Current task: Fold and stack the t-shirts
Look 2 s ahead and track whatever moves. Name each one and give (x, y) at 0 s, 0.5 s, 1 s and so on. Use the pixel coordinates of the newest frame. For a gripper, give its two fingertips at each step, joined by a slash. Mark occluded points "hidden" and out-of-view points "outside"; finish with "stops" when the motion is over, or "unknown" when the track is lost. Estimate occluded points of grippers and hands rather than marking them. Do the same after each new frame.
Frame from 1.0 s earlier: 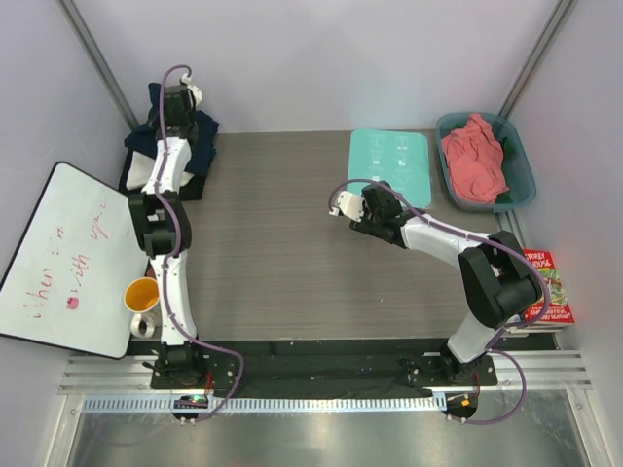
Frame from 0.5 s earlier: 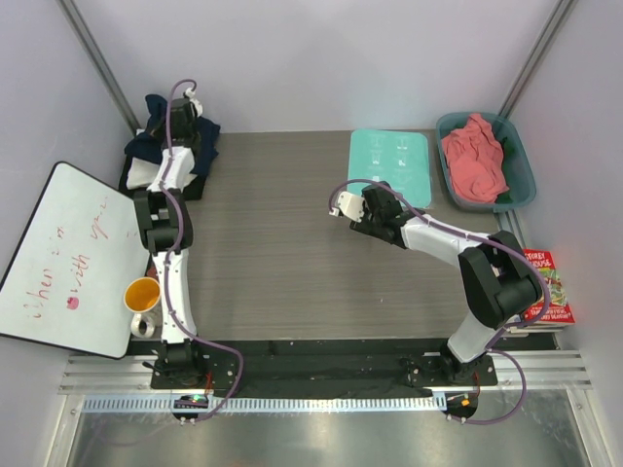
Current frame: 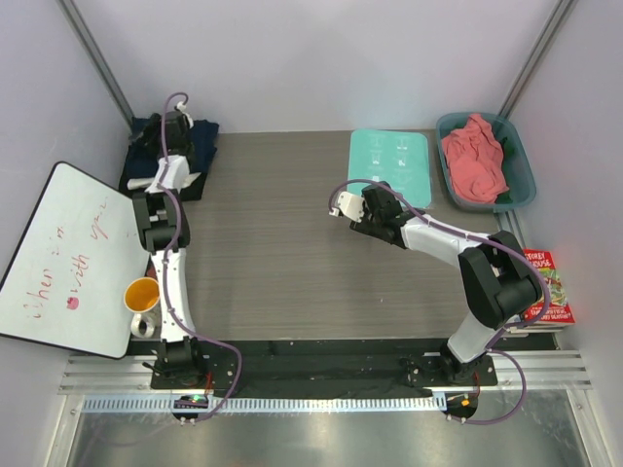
robot's left gripper: (131, 139)/(149, 152) (118, 138)/(141, 151) (121, 138)/(144, 150) (216, 131)/(241, 148) (238, 183)/(261, 194)
robot's right gripper: (378, 226)/(383, 210) (377, 226)/(382, 211) (376, 226)/(382, 211) (377, 220)/(386, 199) (373, 225)/(392, 196)

